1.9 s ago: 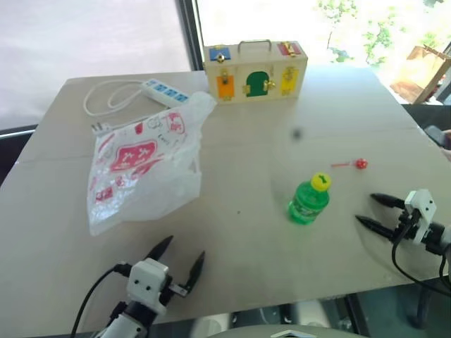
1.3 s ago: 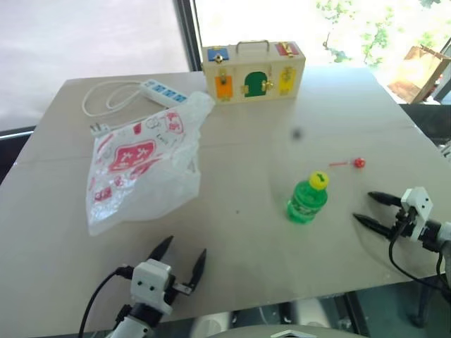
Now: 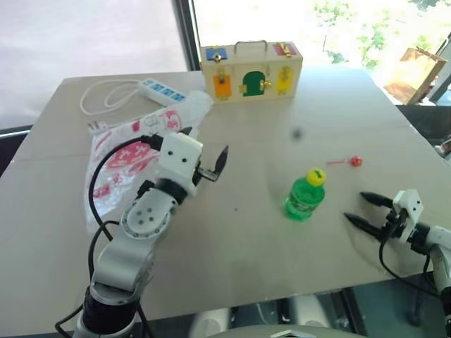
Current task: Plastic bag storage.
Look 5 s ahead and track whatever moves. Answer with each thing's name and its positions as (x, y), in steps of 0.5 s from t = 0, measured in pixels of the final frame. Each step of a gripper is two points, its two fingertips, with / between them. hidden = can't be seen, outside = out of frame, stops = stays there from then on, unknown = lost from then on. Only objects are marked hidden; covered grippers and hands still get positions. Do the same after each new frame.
white plastic bag with red print: (146, 164) (146, 164) (146, 163) (148, 159) (148, 156) (215, 113) (229, 130) (235, 135) (235, 134) (232, 135) (229, 138)
green bottle with yellow cap: (304, 196) (307, 196) (309, 196) (309, 196) (309, 196) (309, 196) (309, 196) (309, 196) (307, 194) (284, 160) (250, 137)
left gripper: (191, 127)/(228, 146) (186, 136)/(221, 149) (183, 144)/(219, 154) (194, 149)/(205, 152) (184, 132)/(190, 134) (245, 68)/(247, 70) (229, 104)/(231, 107) (222, 109)/(224, 113) (221, 102)/(223, 105) (223, 101)/(225, 104) (224, 100)/(226, 103)
right gripper: (360, 193)/(344, 213) (373, 162)/(367, 191) (389, 127)/(393, 163) (387, 129)/(392, 165) (383, 130)/(387, 165) (373, 125)/(375, 159) (351, 157)/(349, 188) (325, 176)/(318, 205) (310, 179)/(298, 205) (286, 150)/(272, 165) (251, 128)/(236, 135)

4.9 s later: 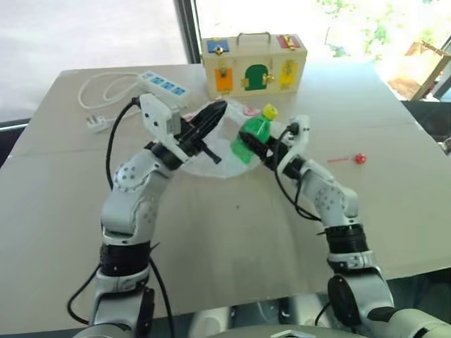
white plastic bag with red print: (229, 137) (227, 140) (225, 142) (224, 143) (223, 144) (218, 139) (222, 140) (225, 141) stops
green bottle with yellow cap: (252, 136) (243, 142) (241, 148) (246, 150) (240, 147) (223, 136) (225, 141) (226, 146) (227, 149) stops
left gripper: (225, 100)/(227, 103) (220, 99)/(223, 101) (217, 99)/(220, 101) (218, 99)/(221, 101) (222, 102)/(225, 104) (223, 101)/(226, 104) (224, 113)/(227, 116) (225, 125)/(228, 128) (219, 131)/(224, 137) (209, 140)/(222, 158) (214, 148)/(234, 176)
right gripper: (254, 127)/(239, 134) (243, 132)/(226, 141) (242, 136)/(225, 145) (248, 136)/(231, 142) (245, 132)/(231, 139) (224, 121)/(235, 132) (253, 130)/(250, 143) (281, 140)/(266, 154) (325, 142)/(303, 157) (368, 142)/(343, 156) (366, 144)/(340, 158)

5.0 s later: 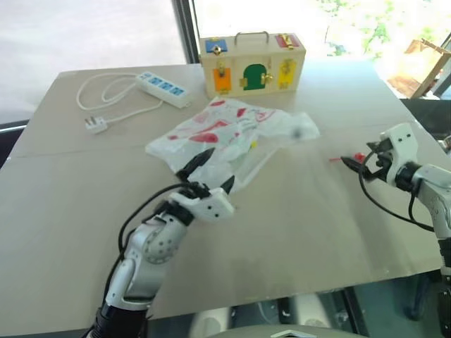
white plastic bag with red print: (228, 141) (225, 139) (224, 139) (222, 139) (222, 139) (222, 139) (222, 139) (225, 136) (220, 136) (216, 139) (211, 143)
green bottle with yellow cap: (230, 149) (230, 147) (229, 148) (228, 149) (228, 149) (228, 149) (228, 149) (230, 147) (227, 144) (223, 147) (217, 153)
red lollipop: (352, 158) (351, 158) (349, 156) (346, 154) (339, 157) (325, 157) (260, 156) hidden (249, 134) (249, 134) hidden
left gripper: (215, 148)/(234, 175) (207, 145)/(223, 163) (200, 151)/(212, 163) (193, 156)/(202, 163) (191, 158)/(198, 162) (190, 158)/(197, 162) (197, 158)/(205, 161) (199, 155)/(208, 157) (180, 153)/(191, 151) (171, 148)/(184, 148) (163, 141)/(178, 146)
right gripper: (366, 144)/(340, 158) (365, 144)/(340, 158) (360, 146)/(339, 154) (354, 149)/(338, 151) (345, 152)/(335, 153) (332, 151)/(326, 154) (268, 146)/(263, 150) (249, 138)/(243, 142) (293, 121)/(276, 134) (287, 122)/(269, 137) (253, 125)/(242, 135)

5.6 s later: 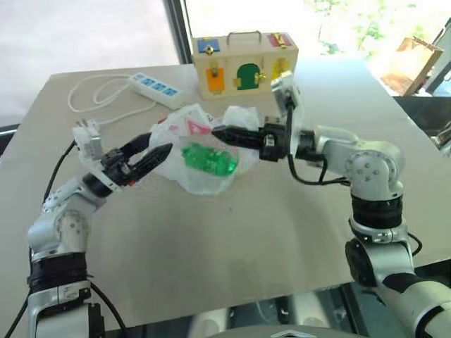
white plastic bag with red print: (204, 149) (202, 150) (202, 150) (200, 151) (199, 150) (199, 149) (201, 149) (196, 151) (189, 151) (187, 153) (186, 156)
left gripper: (154, 132)/(172, 144) (159, 146)/(190, 164) (171, 157)/(203, 177) (165, 162)/(196, 177) (101, 153)/(147, 161) (131, 134)/(174, 154) (147, 130)/(187, 155) (92, 143)/(139, 162) (60, 157)/(132, 171) (94, 172)/(154, 181) (128, 186)/(175, 191)
right gripper: (214, 128)/(211, 132) (217, 125)/(214, 129) (221, 129)/(218, 132) (223, 129)/(220, 133) (222, 129)/(219, 133) (222, 131)/(220, 134) (225, 131)/(222, 134) (224, 132)/(221, 136) (221, 134)/(218, 138) stops

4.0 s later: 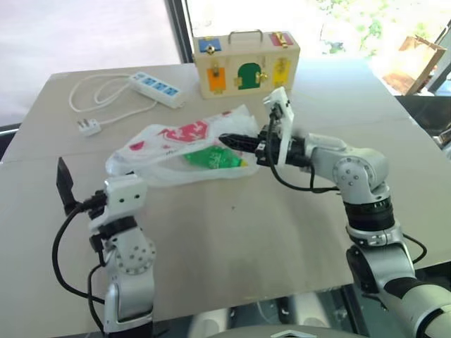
white plastic bag with red print: (189, 151) (187, 153) (186, 156) (185, 152) (189, 152) (193, 153) (193, 153) (194, 152) (199, 146) (203, 125) (200, 106)
green bottle with yellow cap: (214, 157) (215, 158) (216, 159) (213, 157) (212, 155) (212, 156) (214, 156) (214, 156) (215, 156) (218, 138) (221, 134)
left gripper: (60, 157)/(132, 171) (94, 172)/(154, 181) (128, 186)/(175, 191) (121, 176)/(165, 174) (133, 166)/(170, 165) (147, 166)/(182, 171) (141, 168)/(173, 178) (155, 171)/(167, 175) (175, 161)/(179, 162) (152, 109)/(156, 112) (133, 70)/(137, 75)
right gripper: (221, 134)/(218, 138) (220, 135)/(218, 138) (219, 136)/(217, 139) (219, 136)/(216, 139) (218, 134)/(216, 137) (220, 133)/(218, 136) (225, 135)/(222, 138) (225, 137)/(223, 140) (225, 137)/(222, 141) (247, 115)/(245, 118) (260, 100)/(257, 103)

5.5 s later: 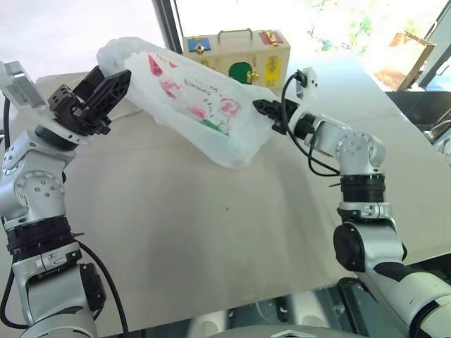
white plastic bag with red print: (194, 102) (195, 103) (195, 104) (195, 106) (195, 106) (195, 109) (196, 108) (194, 101) (211, 60) (229, 54) (225, 61)
green bottle with yellow cap: (219, 134) (219, 134) (219, 134) (219, 134) (220, 135) (220, 135) (220, 135) (219, 132) (231, 123) (248, 115) (258, 118)
left gripper: (106, 62)/(130, 70) (117, 70)/(141, 84) (127, 77)/(152, 98) (145, 68)/(178, 101) (156, 78)/(191, 112) (130, 71)/(171, 108) (139, 76)/(156, 92) (127, 46)/(135, 56) (106, 27)/(113, 30) (137, 5)/(144, 8) (113, 6)/(135, 0)
right gripper: (255, 100)/(252, 103) (256, 101)/(254, 104) (258, 102)/(255, 105) (256, 104)/(254, 106) (258, 107)/(255, 110) (258, 107)/(255, 110) (257, 108)/(255, 110) (256, 110)/(253, 113) (296, 0)/(293, 0) (310, 0)/(307, 0) (288, 0)/(284, 0)

